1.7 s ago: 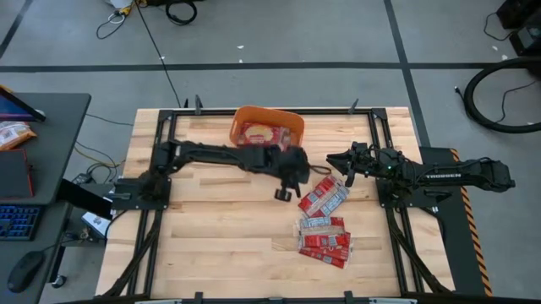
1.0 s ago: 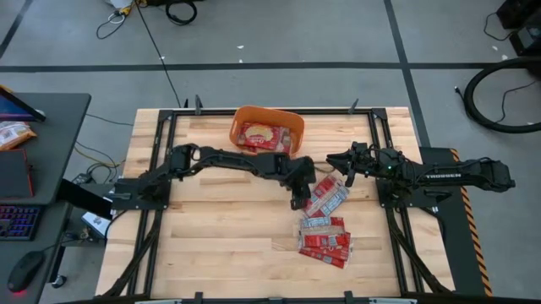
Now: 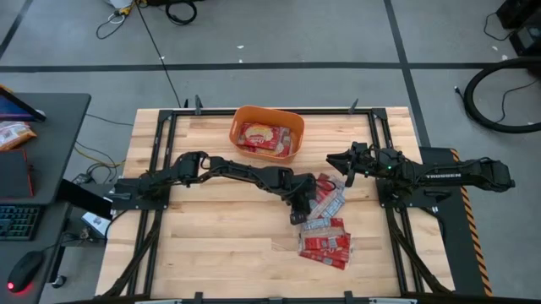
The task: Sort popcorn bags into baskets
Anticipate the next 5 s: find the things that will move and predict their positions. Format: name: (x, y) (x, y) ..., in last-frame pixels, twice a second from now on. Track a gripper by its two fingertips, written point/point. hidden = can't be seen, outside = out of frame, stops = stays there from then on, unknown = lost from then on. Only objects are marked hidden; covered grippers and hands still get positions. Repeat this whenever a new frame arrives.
red popcorn bag: (322, 195) (322, 196) (321, 197) (321, 198) (321, 198) (321, 198) (320, 198) (314, 187) (298, 183) (282, 179) (270, 158)
robot's left gripper: (306, 206)/(307, 213) (302, 203)/(302, 204) (294, 208)/(294, 211) (297, 207)/(298, 214) (300, 209)/(301, 217) (302, 210)/(304, 217) (302, 212)/(302, 213) (297, 191)/(297, 191) (279, 181)/(279, 181) (273, 173)/(273, 173) (262, 152)/(262, 152)

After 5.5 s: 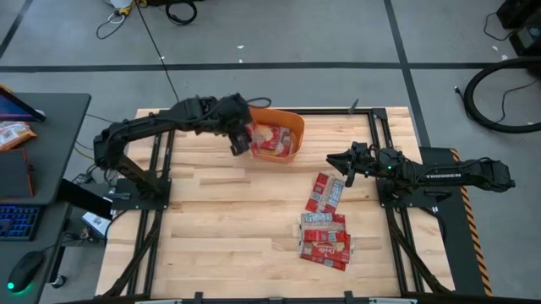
red popcorn bag: (325, 194) (325, 194) (325, 194) (325, 194) (325, 194) (325, 194) (325, 194) (311, 190) (268, 186) (256, 184) (259, 184)
robot's left gripper: (245, 128)/(245, 128) (241, 126)/(241, 126) (262, 124)/(262, 126) (277, 123)/(279, 126) (292, 169)/(292, 173) (304, 190)/(303, 197) (320, 199)/(320, 207) (301, 196)/(300, 204) (255, 191)/(254, 198) (249, 182)/(247, 190) (249, 180)/(243, 185)

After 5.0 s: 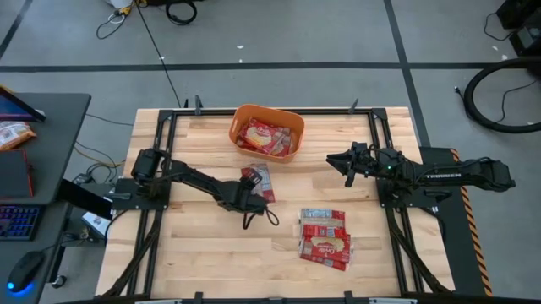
red popcorn bag: (259, 184) (258, 182) (255, 173) (253, 159) (264, 152) (271, 129) (270, 125) (267, 128) (259, 133) stops
robot's left gripper: (249, 180)/(243, 185) (245, 184)/(245, 184) (247, 189)/(247, 189) (252, 171)/(252, 171) (254, 162)/(254, 162) (262, 135)/(262, 135) (264, 129)/(264, 129) (257, 130)/(257, 130) (245, 123)/(247, 127) (253, 132)/(255, 137) (254, 129)/(261, 134)

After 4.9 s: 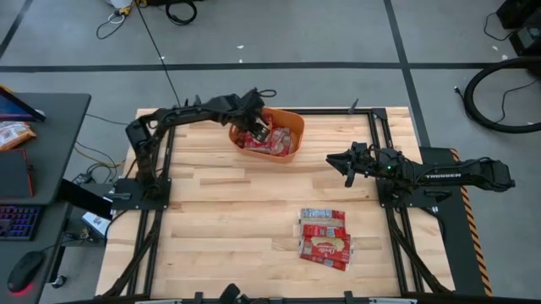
robot's left gripper: (255, 127)/(262, 132) (260, 133)/(265, 141) (272, 138)/(268, 144) (276, 134)/(271, 140) (259, 161)/(259, 169) (254, 185)/(254, 194) (248, 197)/(247, 206) (238, 202)/(238, 211) (238, 200)/(238, 209) (240, 190)/(241, 199) (240, 190)/(240, 199)
robot's right gripper: (326, 159)/(327, 156) (326, 159)/(327, 156) (326, 159)/(327, 156) (326, 159)/(327, 156) (326, 159)/(327, 156) (326, 158)/(327, 155) (323, 166)/(322, 163) (304, 194)/(305, 190) (313, 226)/(314, 221) (324, 236)/(326, 227) (323, 240)/(324, 229)

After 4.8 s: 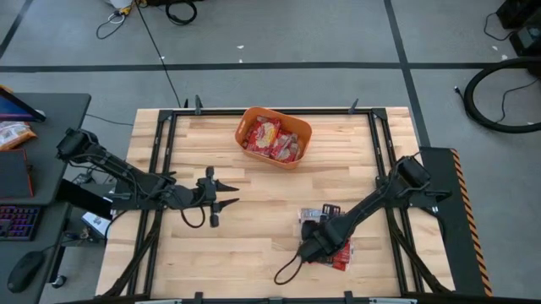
red popcorn bag: (323, 224) (323, 223) (323, 221) (319, 219) (306, 204) (291, 173) (283, 145) (279, 132) (282, 141) stops
robot's right gripper: (325, 241)/(327, 228) (323, 238)/(323, 229) (322, 234)/(322, 233) (324, 222)/(324, 222) (309, 199)/(309, 199) (282, 170)/(282, 170) (272, 136)/(272, 136) (277, 131)/(277, 131) (285, 132)/(287, 129) (283, 176)/(283, 171) (312, 241)/(313, 235)

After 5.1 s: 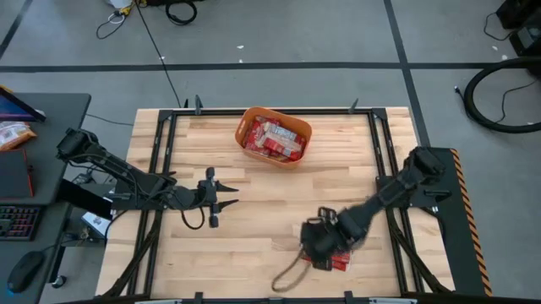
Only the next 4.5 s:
red popcorn bag with logo: (326, 247) (326, 247) (328, 244) (329, 240) (326, 235) (315, 226) (305, 217) (297, 211) (292, 206) (291, 200)
robot's left gripper: (239, 191)/(240, 200) (242, 182)/(243, 192) (242, 173)/(244, 181) (244, 178)/(245, 187) (244, 179)/(245, 188) (243, 189)/(243, 197) stops
robot's right gripper: (314, 246)/(315, 240) (317, 261)/(318, 255) (322, 264)/(324, 253) (328, 254)/(329, 247) (334, 242)/(334, 242) (333, 229)/(333, 229) (320, 218)/(320, 218) (288, 217)/(288, 216) (286, 223)/(285, 216) (277, 216)/(275, 204)

